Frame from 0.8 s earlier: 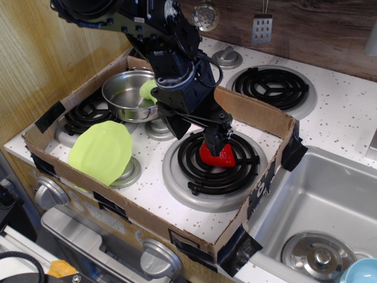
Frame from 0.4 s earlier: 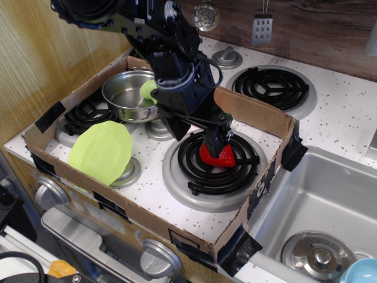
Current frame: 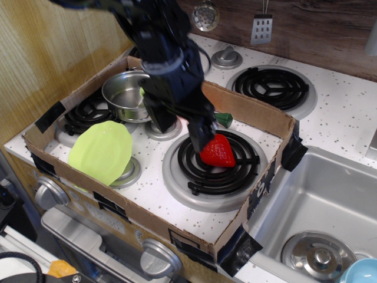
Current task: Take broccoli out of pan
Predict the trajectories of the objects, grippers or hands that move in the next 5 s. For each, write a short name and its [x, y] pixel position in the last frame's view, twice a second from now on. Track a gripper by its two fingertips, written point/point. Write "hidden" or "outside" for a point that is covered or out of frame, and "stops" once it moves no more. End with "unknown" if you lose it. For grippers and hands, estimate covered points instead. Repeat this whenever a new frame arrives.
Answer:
green toy broccoli: [151, 91] [151, 91] [151, 91] [151, 91] [151, 91] [153, 93] [154, 94] [155, 95] [147, 96] [128, 84] [131, 114]
black robot gripper: [163, 132]/[200, 151] [123, 92]/[149, 113] [112, 70]/[126, 90] [119, 74]/[128, 95] [129, 80]/[133, 100] [144, 80]/[149, 99] [154, 83]/[160, 98] [149, 94]/[154, 103] [140, 97]/[142, 106] [120, 85]/[121, 95] [124, 118]/[133, 123]

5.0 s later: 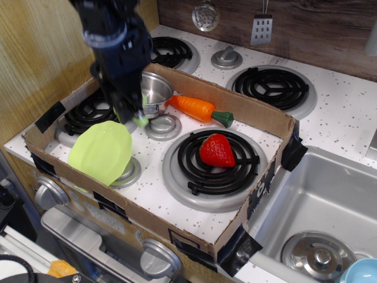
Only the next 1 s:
green toy broccoli: [131, 114] [161, 158] hidden
black robot gripper: [124, 118]/[133, 123] [155, 169]/[170, 172] [150, 189]/[166, 190]

